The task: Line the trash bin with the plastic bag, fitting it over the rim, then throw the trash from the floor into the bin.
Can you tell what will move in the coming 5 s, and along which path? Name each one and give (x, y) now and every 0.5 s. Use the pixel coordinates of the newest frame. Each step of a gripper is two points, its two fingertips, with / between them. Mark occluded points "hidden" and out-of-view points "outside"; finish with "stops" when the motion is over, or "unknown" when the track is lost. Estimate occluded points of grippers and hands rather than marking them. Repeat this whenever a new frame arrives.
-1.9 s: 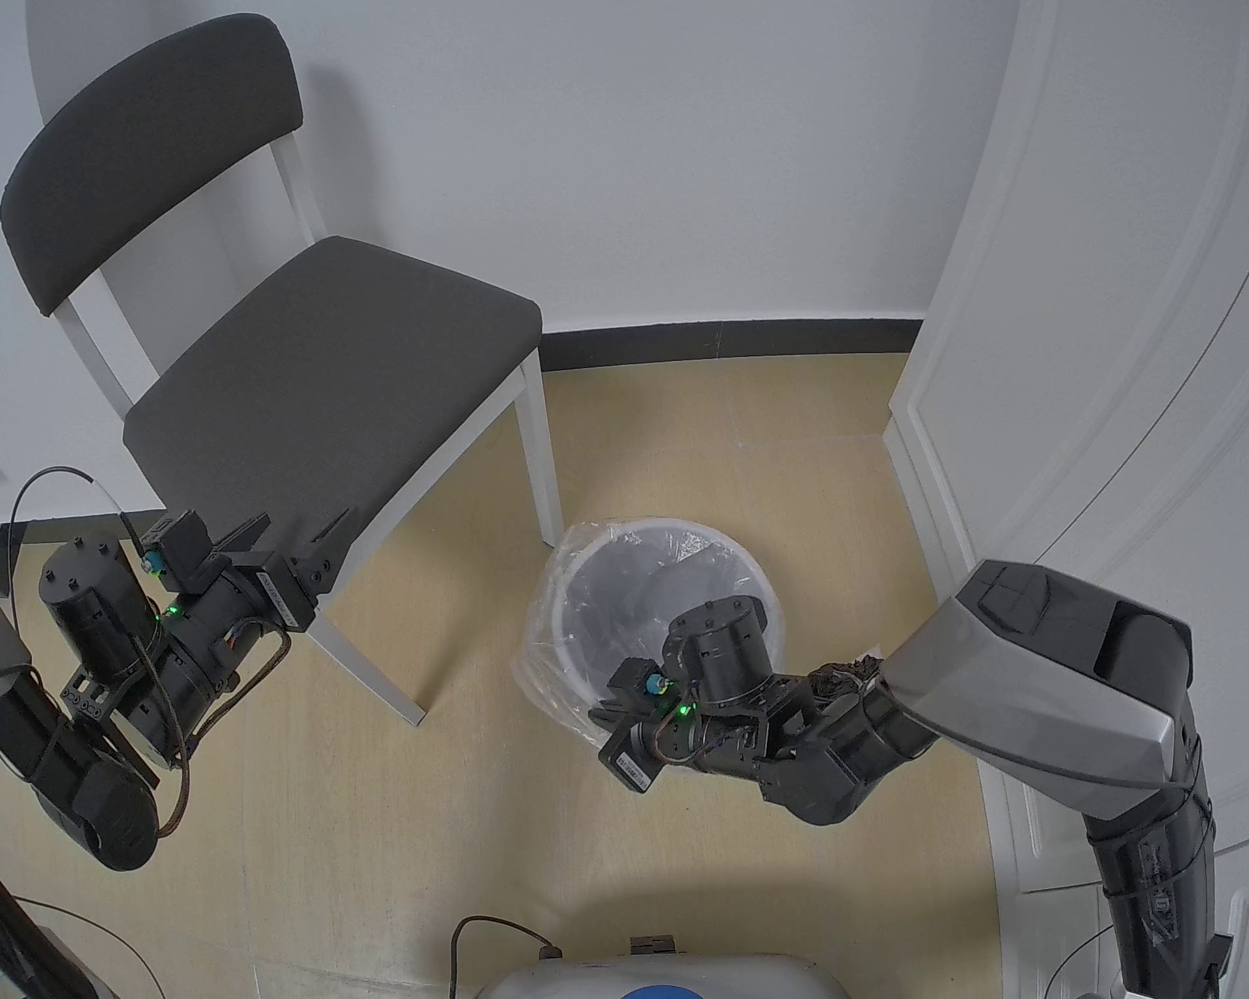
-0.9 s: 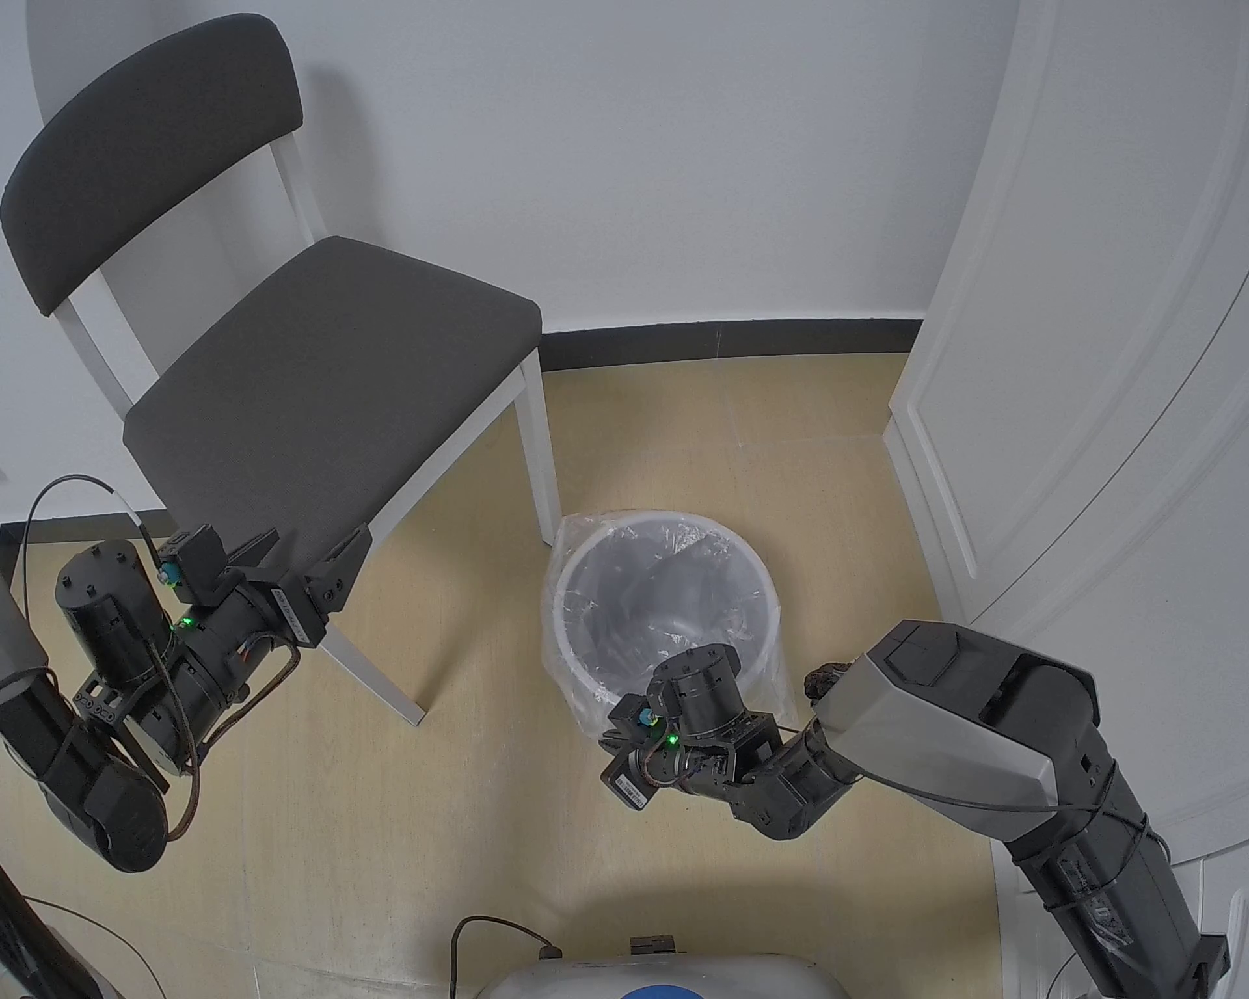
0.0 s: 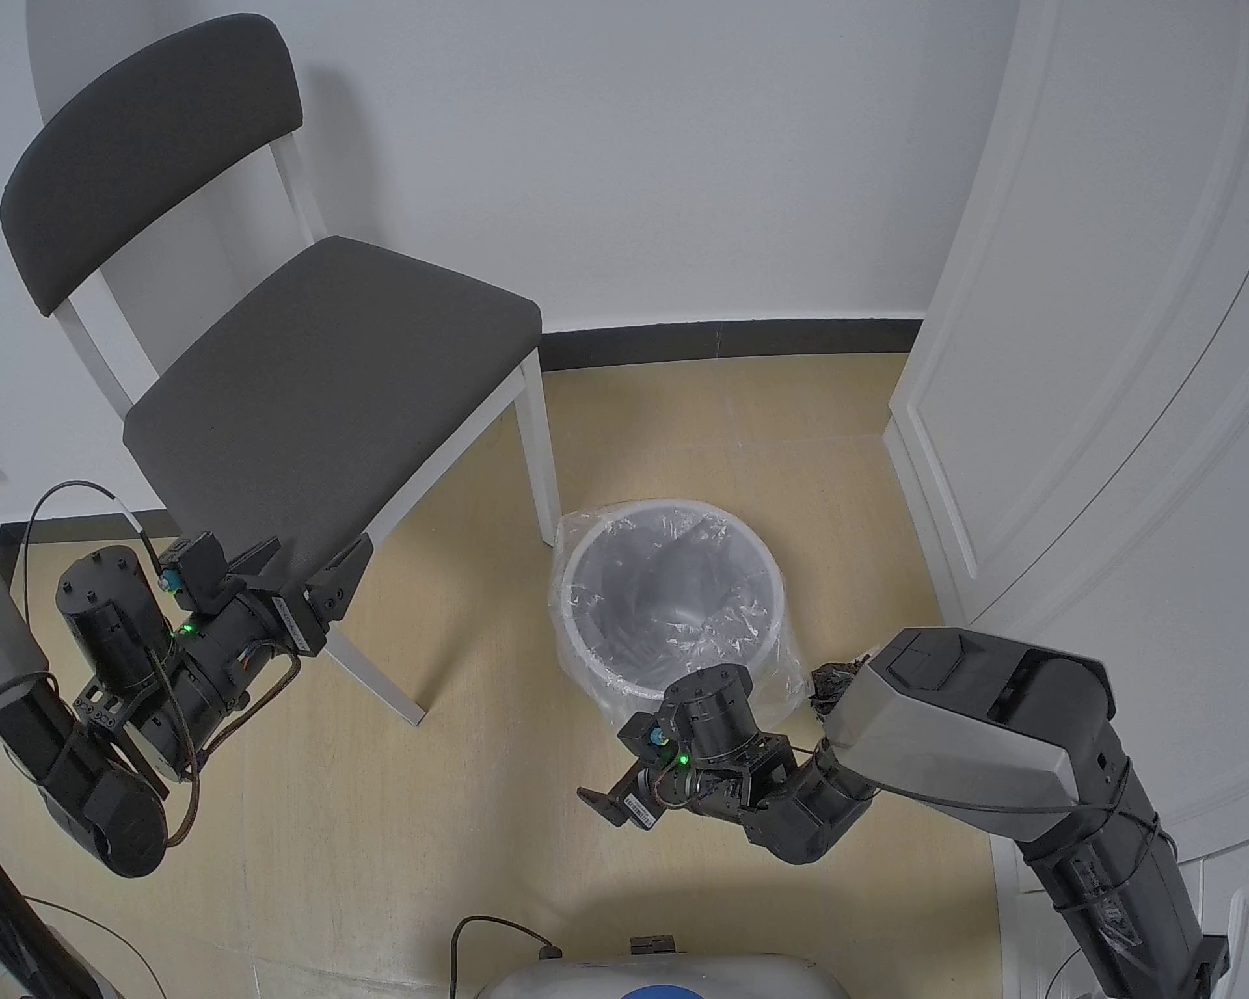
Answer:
clear plastic bag: (675, 622) (675, 622) (675, 622) (675, 622) (675, 621) (675, 617) (675, 617) (671, 615) (661, 610) stops
robot's left gripper: (276, 544)/(364, 544) (279, 549)/(367, 549) (285, 559)/(373, 560) (280, 556)/(369, 557) (284, 558)/(373, 559) (287, 560)/(376, 563) (293, 564)/(383, 568) stops
robot's right gripper: (586, 791)/(643, 723) (619, 769)/(687, 695) (745, 680)/(823, 615) (758, 724)/(834, 669) (757, 734)/(819, 675) (762, 704)/(798, 671) (772, 716)/(775, 713) (758, 687)/(761, 684) (750, 677)/(752, 675) (742, 671)/(750, 665) (735, 699)/(787, 650)

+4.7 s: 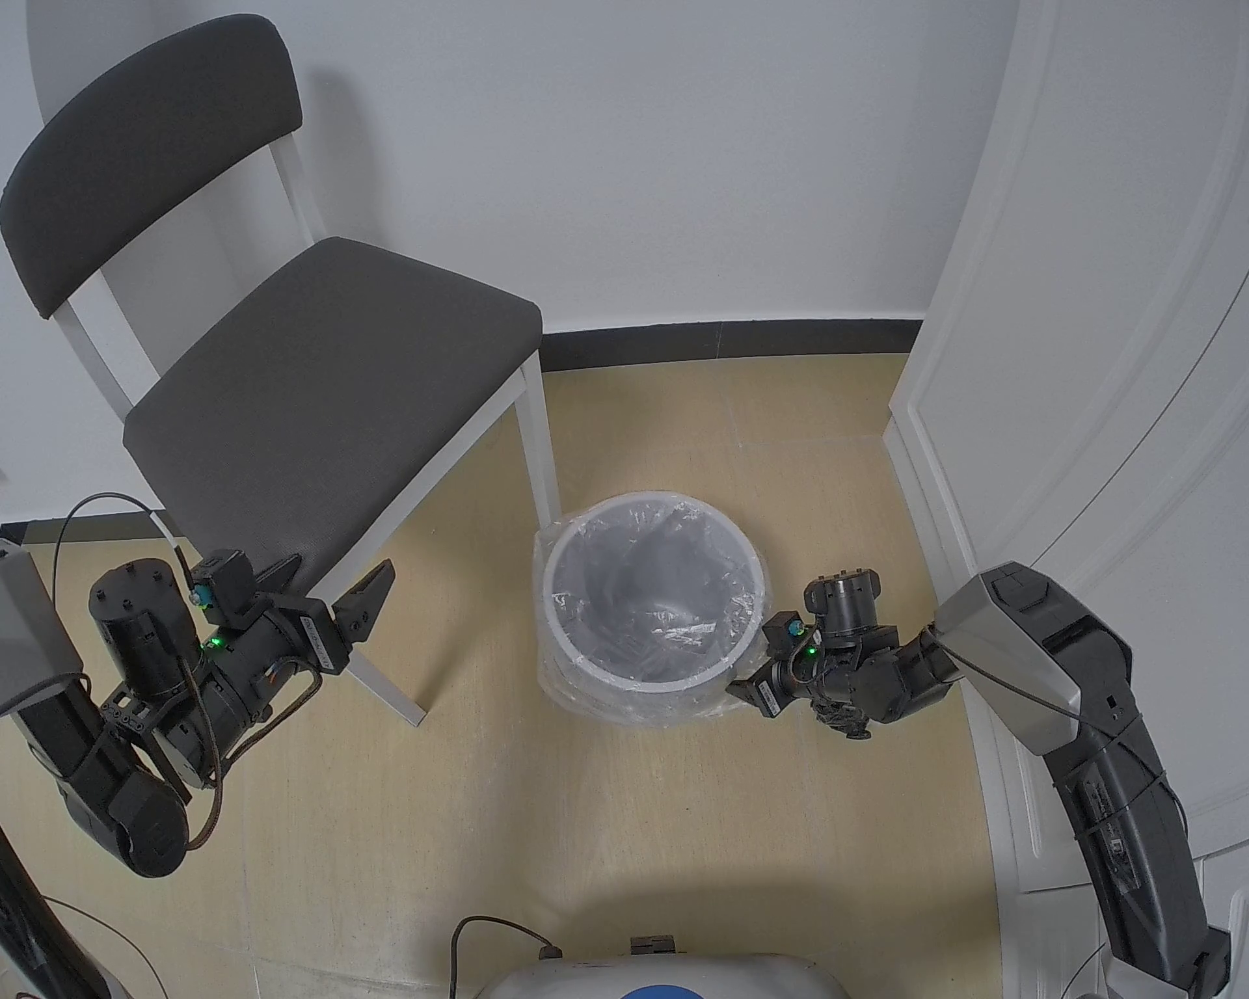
robot's left gripper: (299, 569)/(389, 574) (297, 567)/(388, 572) (306, 580)/(400, 593) (320, 603)/(417, 626) (361, 599)/(464, 643) (409, 592)/(510, 639) (442, 598)/(532, 659) (471, 634)/(552, 691) (509, 660)/(577, 721) (529, 654)/(590, 708) (563, 672)/(566, 675)
robot's right gripper: (729, 685)/(765, 652) (747, 699)/(799, 647) (786, 669)/(845, 606) (838, 604)/(921, 566) (891, 564)/(978, 547) (953, 497)/(1040, 488) (996, 462)/(1083, 454) (997, 463)/(1084, 454) (990, 483)/(1077, 471) (986, 492)/(1071, 478) (979, 509)/(1063, 492)

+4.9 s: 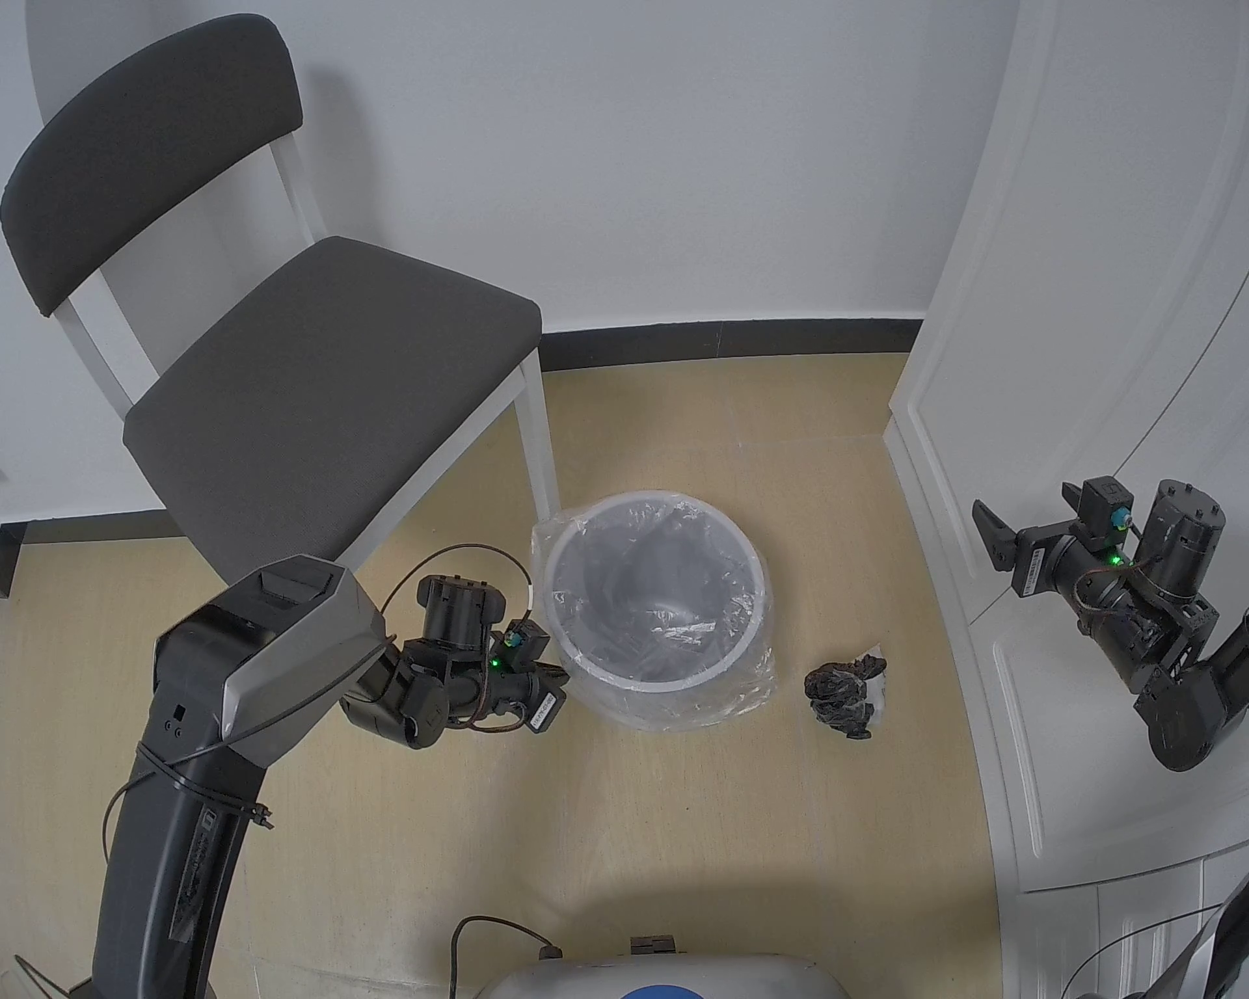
gray chair with white legs: (293, 351) (293, 351) (293, 351) (293, 351) (293, 351) (293, 351) (293, 351) (293, 351) (291, 350) (294, 354) (313, 373)
robot's left gripper: (563, 674)/(566, 677) (555, 658)/(558, 661) (540, 671)/(561, 692) (542, 629)/(587, 687) (576, 648)/(587, 662) (574, 652)/(577, 655) (576, 663)/(578, 666) (560, 650)/(593, 692) (541, 641)/(584, 698) (515, 585)/(565, 653) (508, 539)/(565, 618)
robot's right gripper: (980, 507)/(1064, 490) (975, 520)/(1059, 502) (970, 529)/(1053, 509) (970, 533)/(1053, 512) (970, 533)/(1053, 512) (968, 531)/(1051, 511) (964, 538)/(1047, 516) (965, 537)/(1048, 516) (966, 535)/(1050, 514) (965, 525)/(1050, 502) (984, 510)/(1070, 485)

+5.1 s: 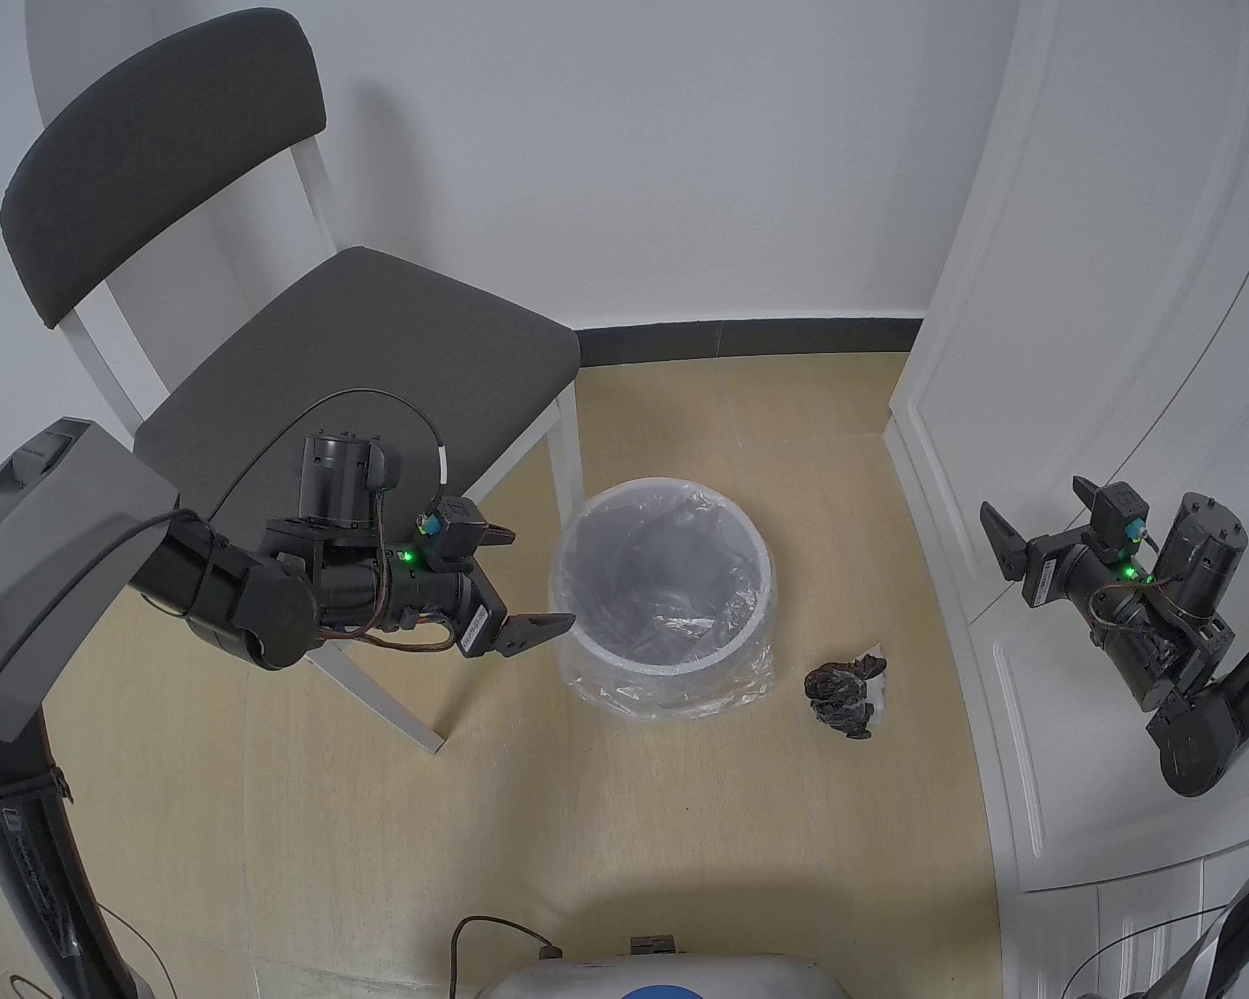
robot's left gripper: (507, 538)/(564, 617) (518, 536)/(575, 617) (548, 466)/(625, 540) (449, 371)/(554, 410) (295, 464)/(405, 465) (232, 487)/(325, 470) (221, 500)/(302, 501) (228, 511)/(308, 515) (257, 509)/(342, 517) (295, 542)/(386, 564) (294, 544)/(385, 566)
robot's right gripper: (988, 509)/(1074, 484) (996, 503)/(1083, 479) (1002, 499)/(1089, 475) (998, 500)/(1084, 480) (993, 505)/(1078, 495) (1011, 582)/(1096, 560) (1058, 626)/(1128, 542) (1021, 661)/(1080, 564) (960, 675)/(1022, 595) (906, 673)/(971, 616) (850, 676)/(915, 640)

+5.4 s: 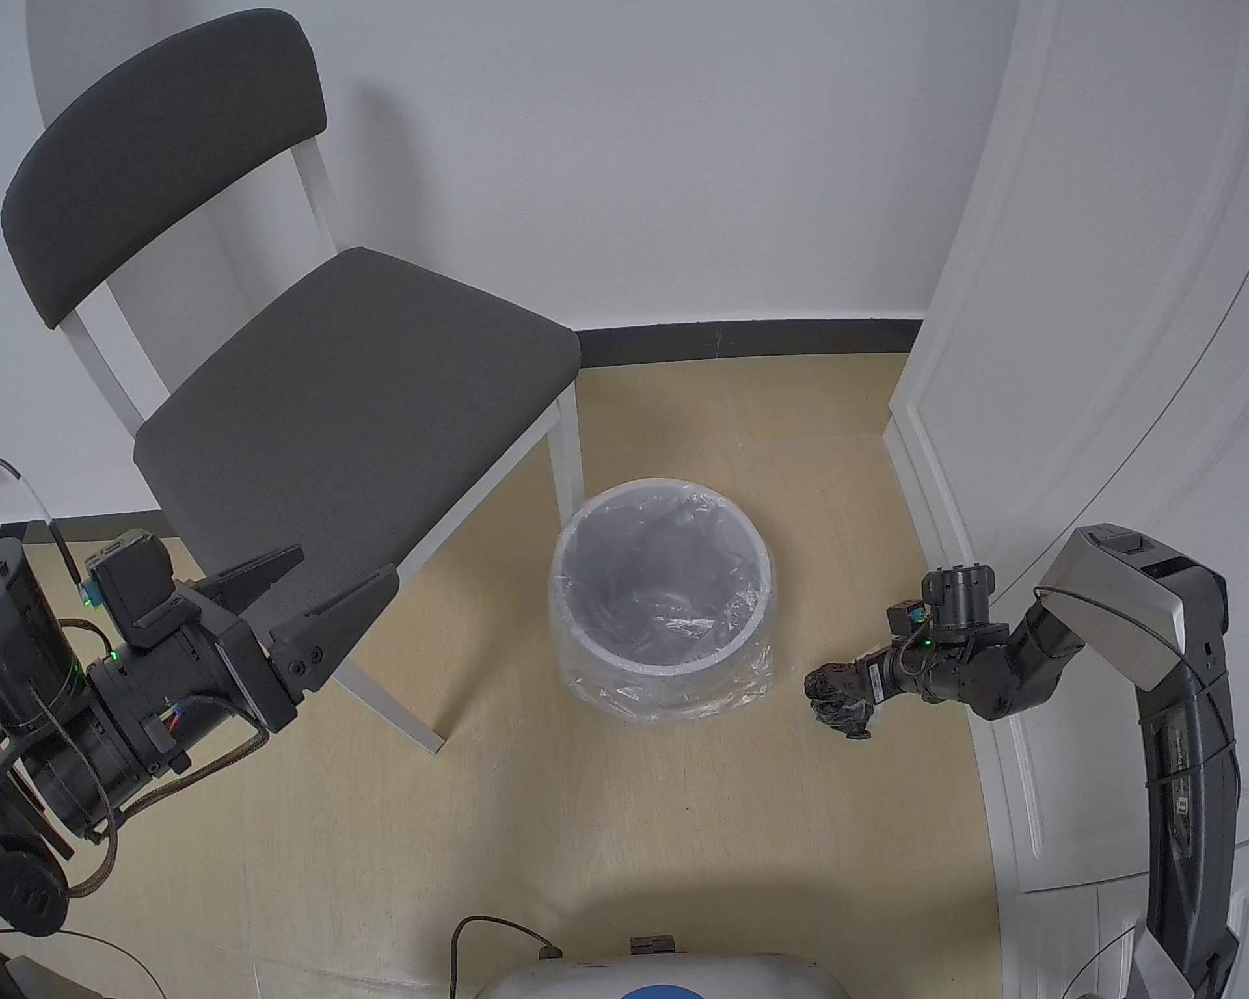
crumpled black trash: (843, 695) (841, 696) (849, 673) (875, 613) (904, 496) (836, 398) (735, 473) (686, 563) (705, 603) (679, 613) (669, 626)
white tissue: (868, 685) (866, 691) (873, 672) (895, 616) (901, 461) (799, 364) (690, 446) (643, 538) (665, 576) (642, 587) (632, 605)
robot's left gripper: (297, 552)/(389, 576) (303, 559)/(395, 584) (307, 568)/(400, 594) (303, 557)/(395, 583) (289, 539)/(380, 564) (282, 520)/(367, 534) (278, 510)/(359, 516) (278, 511)/(359, 517) (249, 495)/(323, 495) (261, 507)/(338, 508) (268, 508)/(345, 509)
robot's right gripper: (832, 675)/(894, 646) (822, 687)/(882, 661) (848, 677)/(852, 675) (880, 606)/(884, 604) (932, 471)/(934, 465) (853, 366)/(850, 360) (666, 448)/(661, 444) (682, 542)/(677, 539) (703, 577)/(699, 574) (680, 589)/(675, 586) (671, 605)/(662, 601)

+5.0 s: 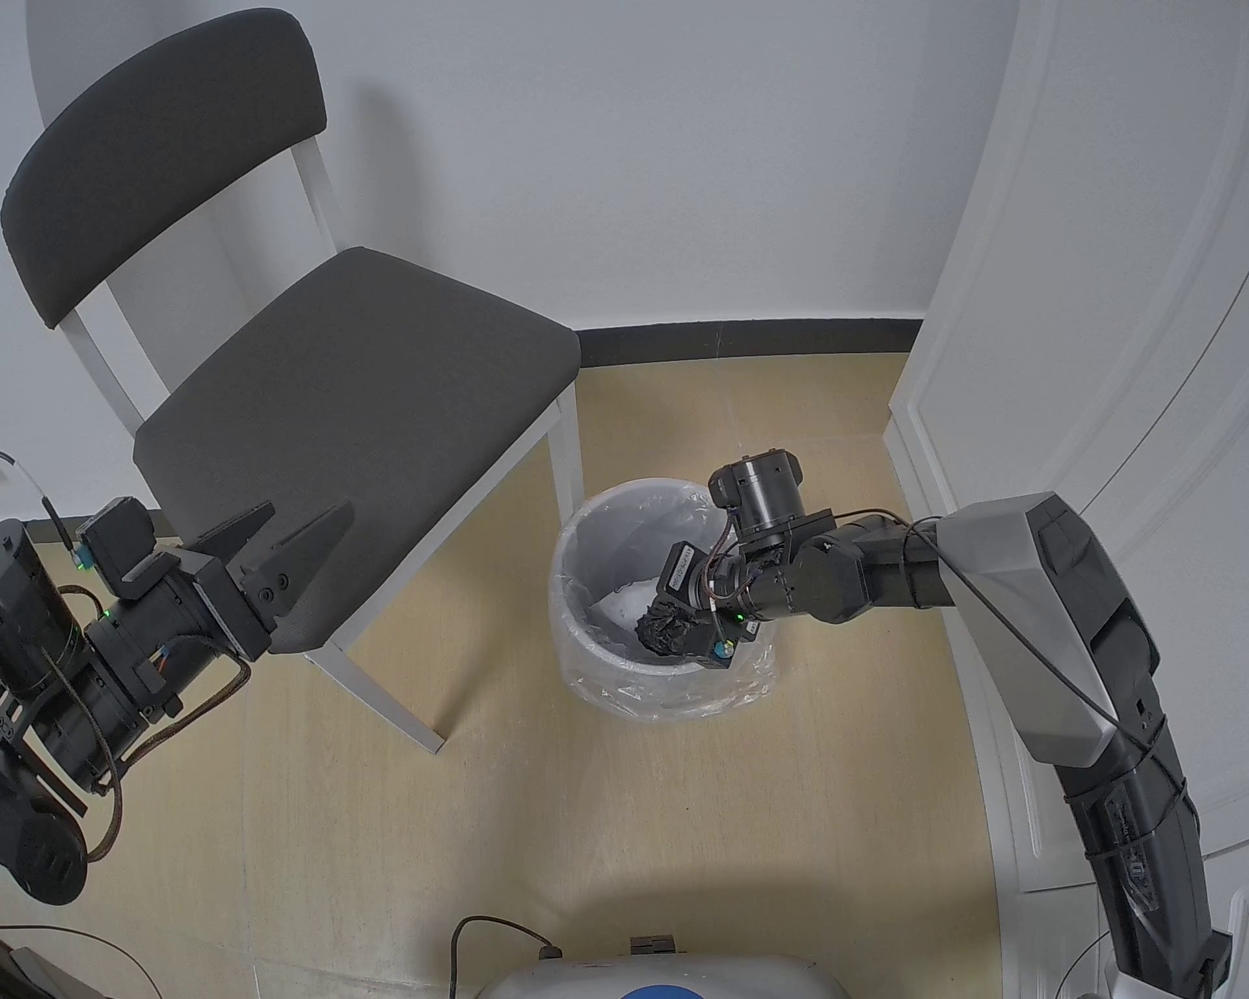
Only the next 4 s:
robot's left gripper: (268, 508)/(345, 509) (267, 512)/(344, 514) (273, 519)/(351, 525) (281, 521)/(362, 537) (224, 489)/(314, 505) (52, 481)/(134, 490) outside/(25, 667) outside outside/(19, 796)
robot's right gripper: (671, 605)/(662, 601) (682, 588)/(610, 544) (683, 535)/(646, 442) (795, 498)/(858, 406) (959, 370)/(1051, 386) (1191, 336)/(1248, 393) outside outside (1245, 763)/outside

